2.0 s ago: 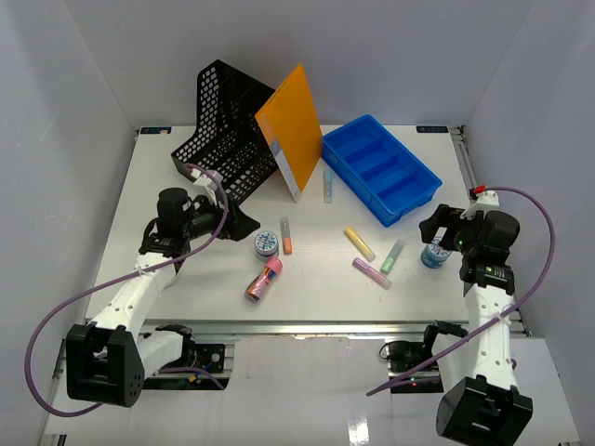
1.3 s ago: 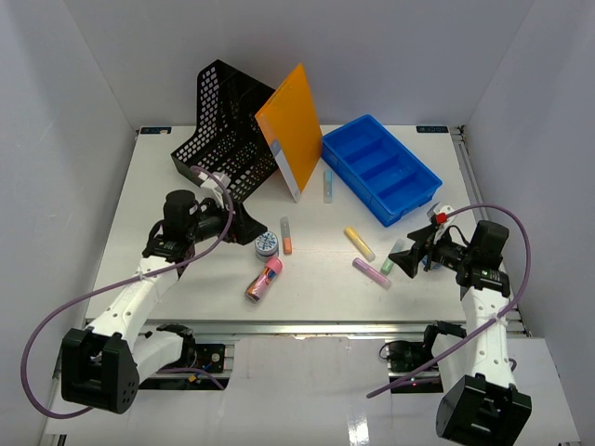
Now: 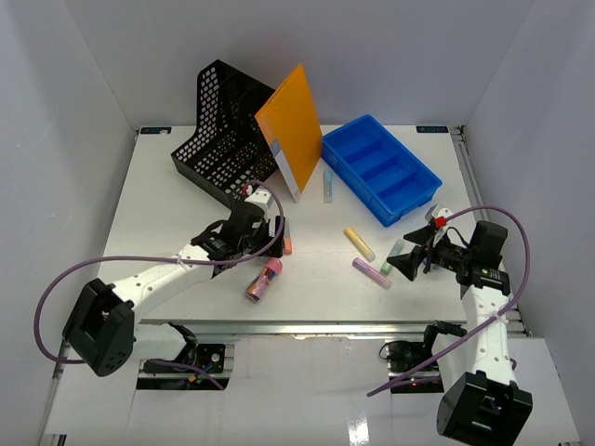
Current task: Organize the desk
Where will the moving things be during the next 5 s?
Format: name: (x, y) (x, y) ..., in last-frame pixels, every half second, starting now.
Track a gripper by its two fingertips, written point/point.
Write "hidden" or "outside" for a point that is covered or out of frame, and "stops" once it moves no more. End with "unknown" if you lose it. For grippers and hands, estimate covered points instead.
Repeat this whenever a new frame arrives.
blue jar with patterned lid: hidden (267, 246) (267, 246) (267, 246) (267, 246) (267, 246) (265, 249) (277, 243) (313, 234) (340, 227) (348, 209)
robot's left gripper: (255, 238)/(283, 244) (250, 239)/(279, 245) (254, 237)/(281, 243) (257, 236)/(279, 241) (257, 235)/(279, 240) (258, 236)/(279, 241) (256, 238)/(278, 243) (263, 231)/(284, 235) (306, 220)/(325, 223) (332, 219)/(348, 216) (338, 201)/(353, 192)
robot's right gripper: (387, 257)/(403, 236) (387, 257)/(403, 236) (387, 257)/(403, 236) (387, 257)/(403, 236) (387, 257)/(403, 236) (387, 257)/(403, 236) (387, 258)/(402, 237) (386, 259)/(402, 237) (371, 256)/(385, 231) (353, 227)/(369, 206) (358, 207)/(380, 203)

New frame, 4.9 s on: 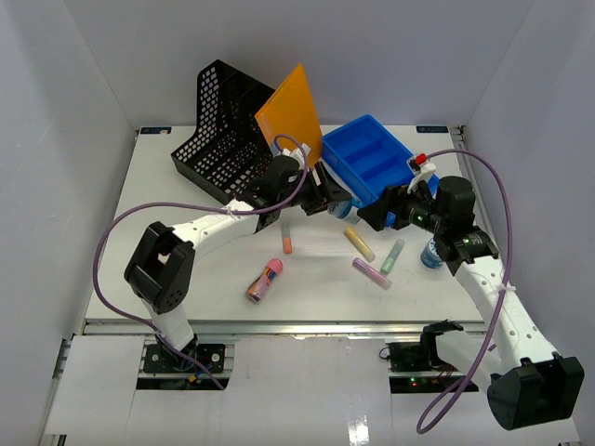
blue jar with patterned lid: (346, 210) (353, 205) (361, 200) (366, 197) (371, 194) (378, 190) (394, 188) (400, 182) (398, 192) (396, 199) (396, 199)
robot's left gripper: (336, 205)/(351, 196) (348, 199)/(362, 188) (356, 198)/(371, 187) (363, 195)/(377, 183) (364, 193)/(378, 181) (362, 195)/(381, 180) (295, 178)/(317, 168) (256, 217)/(283, 218) (245, 241)/(271, 239) (247, 252)/(272, 247) (259, 266)/(281, 264)
robot's right gripper: (357, 210)/(379, 204) (358, 200)/(380, 202) (359, 197)/(381, 201) (363, 195)/(384, 200) (366, 193)/(385, 195) (369, 193)/(387, 190) (389, 193)/(408, 187) (395, 178)/(415, 168) (393, 191)/(414, 180) (393, 191)/(413, 173) (413, 236)/(436, 218)

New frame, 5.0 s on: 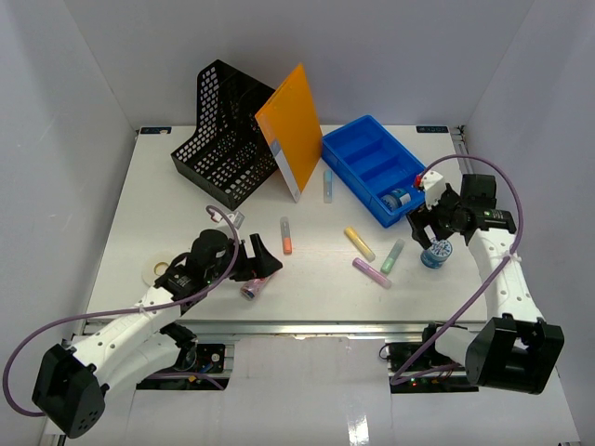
blue jar with patterned lid: (436, 253) (436, 253) (431, 253) (422, 252) (410, 253) (404, 253) (404, 251) (402, 249) (393, 241) (378, 227) (363, 213)
robot's left gripper: (259, 266)/(281, 264) (263, 271)/(284, 269) (272, 269)/(290, 269) (301, 265)/(318, 265) (357, 246)/(373, 246) (386, 254)/(404, 257) (388, 252)/(407, 254) (390, 249)/(411, 250) (393, 251)/(416, 251) (390, 249)/(411, 250) (349, 217)/(371, 216)
robot's right gripper: (413, 236)/(436, 218) (424, 249)/(450, 237) (423, 254)/(447, 245) (423, 252)/(441, 242) (403, 263)/(411, 241) (396, 262)/(403, 239) (397, 260)/(404, 236) (396, 260)/(404, 237) (395, 260)/(404, 237) (394, 261)/(407, 232) (397, 263)/(411, 236)

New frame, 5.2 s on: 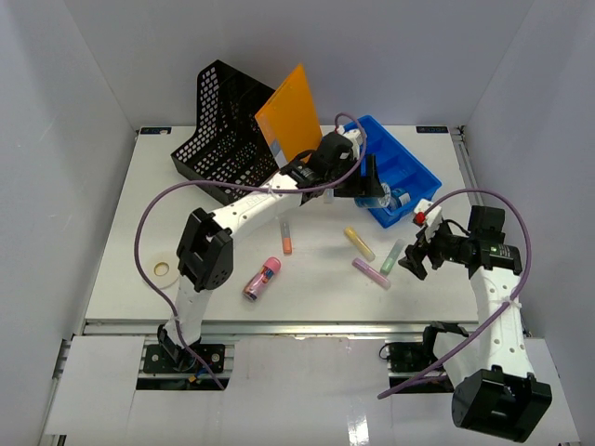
blue jar with patterned lid: (373, 196) (401, 179) (405, 177) (392, 178) (392, 184) (391, 184) (394, 184) (395, 183) (397, 185) (401, 187) hidden
robot's left gripper: (360, 195)/(383, 195) (389, 177)/(408, 177) (396, 175)/(413, 173) (384, 182)/(395, 170) (384, 189)/(392, 177) (383, 189)/(392, 177) (386, 189)/(393, 177) (389, 190)/(395, 177) (376, 186)/(387, 173) (305, 176)/(325, 171) (278, 220)/(301, 221)
robot's right gripper: (398, 261)/(415, 236) (449, 229)/(458, 227) (429, 237)/(448, 219) (408, 249)/(425, 221) (410, 218)/(421, 191) (386, 223)/(402, 195) (381, 198)/(401, 173) (375, 188)/(390, 170) (375, 195)/(390, 174) (396, 179)/(411, 158) (407, 188)/(415, 167)

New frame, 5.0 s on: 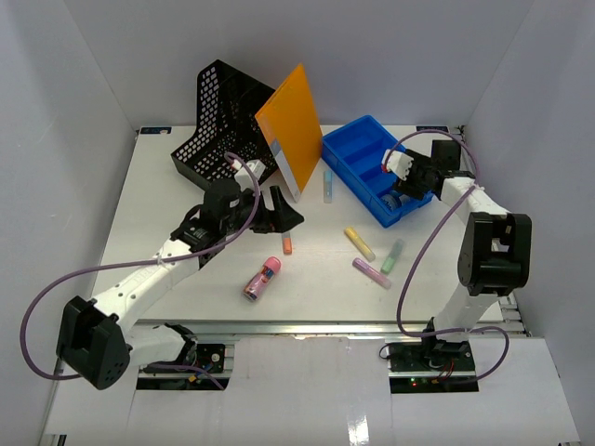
robot's left gripper: (280, 217)/(303, 218) (274, 228)/(297, 230) (272, 228)/(295, 230) (272, 229)/(295, 231) (273, 229)/(295, 232) (285, 223)/(307, 225) (301, 223)/(325, 227) (264, 232)/(291, 233) (234, 233)/(256, 226) (279, 231)/(300, 230) (276, 233)/(294, 234)
robot's right gripper: (407, 188)/(415, 167) (406, 184)/(411, 163) (405, 170)/(417, 151) (403, 179)/(419, 166) (395, 183)/(417, 168) (393, 169)/(415, 151) (370, 233)/(385, 215) (367, 252)/(382, 232) (365, 256)/(380, 236) (368, 252)/(384, 233) (369, 251)/(386, 233)

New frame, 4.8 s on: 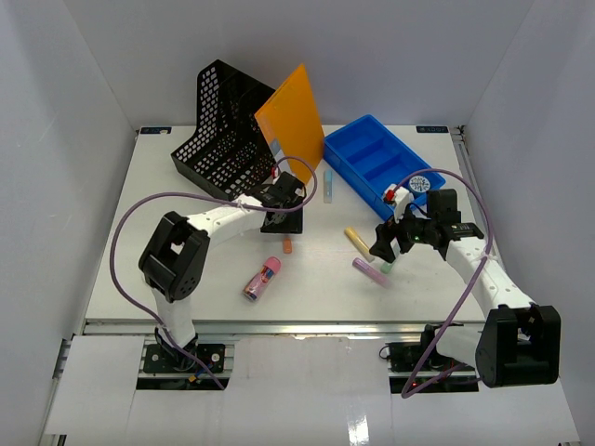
orange highlighter: (286, 235) (284, 235) (323, 231) (357, 226) (379, 222) (382, 220) (391, 203) (394, 179) (384, 168) (384, 182) (386, 184)
robot's left gripper: (275, 230)/(296, 231) (280, 235)/(290, 236) (308, 241)/(314, 241) (362, 221)/(367, 221) (380, 219)/(385, 219) (384, 217)/(388, 217) (373, 220)/(390, 220) (323, 227)/(339, 229) (313, 237)/(330, 235) (326, 208)/(342, 208) (322, 196)/(340, 198)
robot's right gripper: (369, 250)/(386, 232) (370, 251)/(387, 233) (369, 250)/(384, 231) (370, 220)/(388, 214) (382, 196)/(394, 199) (382, 198)/(388, 200) (382, 194)/(386, 194) (388, 148)/(392, 145) (370, 158)/(373, 154) (371, 166)/(384, 145) (381, 233)/(391, 214)

